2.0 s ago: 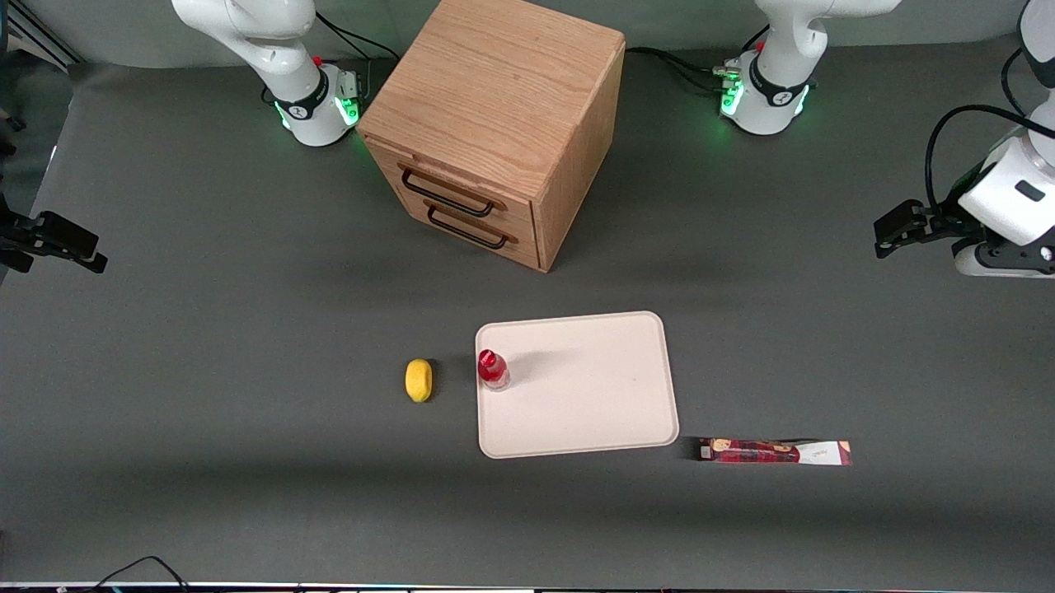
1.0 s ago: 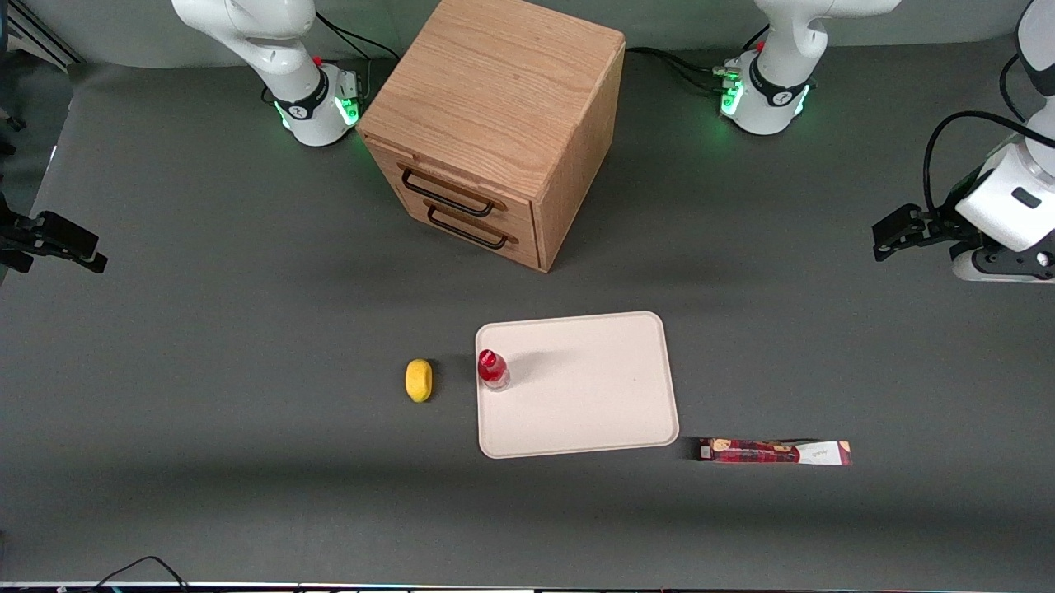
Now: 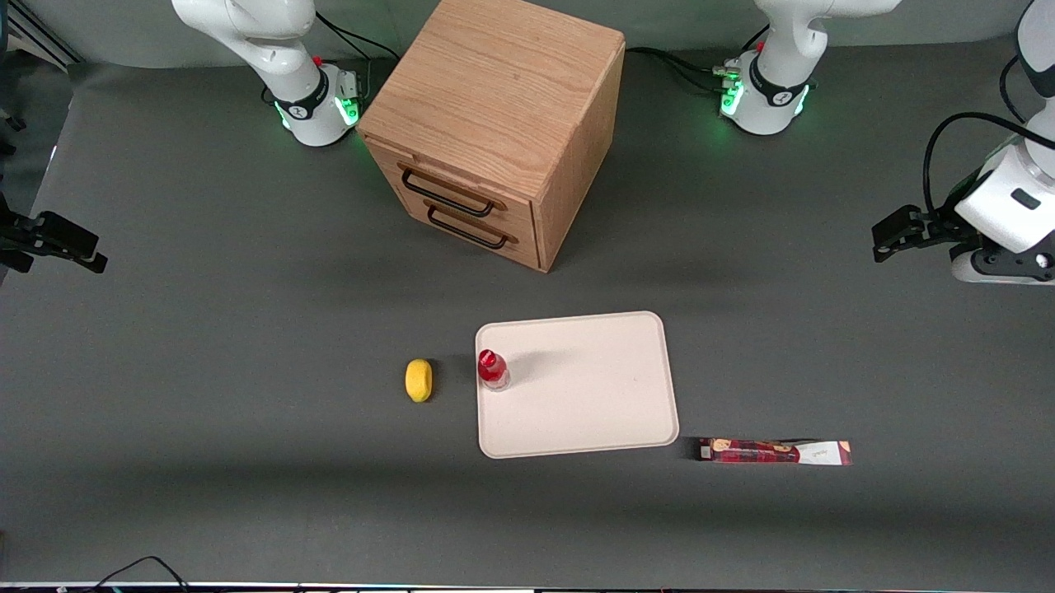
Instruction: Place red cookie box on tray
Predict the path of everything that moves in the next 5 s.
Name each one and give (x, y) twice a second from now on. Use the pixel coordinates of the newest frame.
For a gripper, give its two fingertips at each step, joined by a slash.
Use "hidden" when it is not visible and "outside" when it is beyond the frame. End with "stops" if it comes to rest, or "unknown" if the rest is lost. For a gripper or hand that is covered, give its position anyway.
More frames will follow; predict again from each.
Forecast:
gripper: (877, 257)/(947, 259) (866, 273)/(936, 286) (855, 300)/(913, 338) (849, 362)/(888, 418) (813, 392)/(835, 445) (776, 404)/(794, 454) (770, 421)/(787, 471) (767, 422)/(782, 471) (763, 419)/(776, 466) (761, 430)/(768, 458) (766, 444)/(767, 450)

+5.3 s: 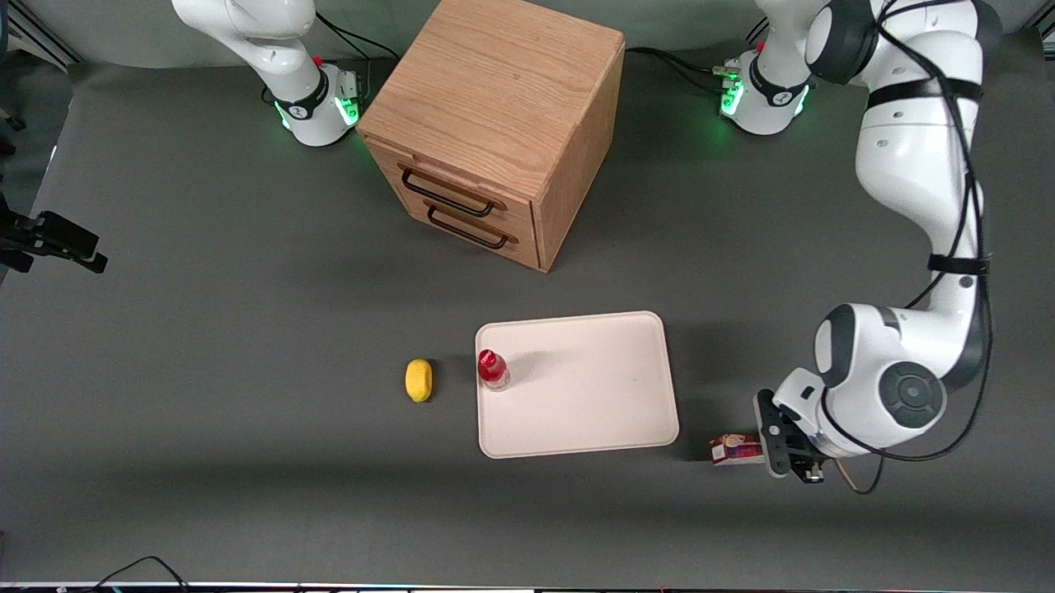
red cookie box: (793, 448) (814, 404) (834, 360) (855, 316) (758, 330) (672, 346) (660, 365) (655, 372) stops
gripper: (779, 447)/(780, 452) (840, 401)/(842, 406) (889, 327)/(892, 333) (841, 317)/(845, 321) (732, 312)/(737, 313) (666, 352)/(671, 352) (655, 371)/(659, 371) (650, 373)/(654, 373) (641, 376)/(657, 374) (628, 379)/(674, 375) (671, 349)/(727, 345)

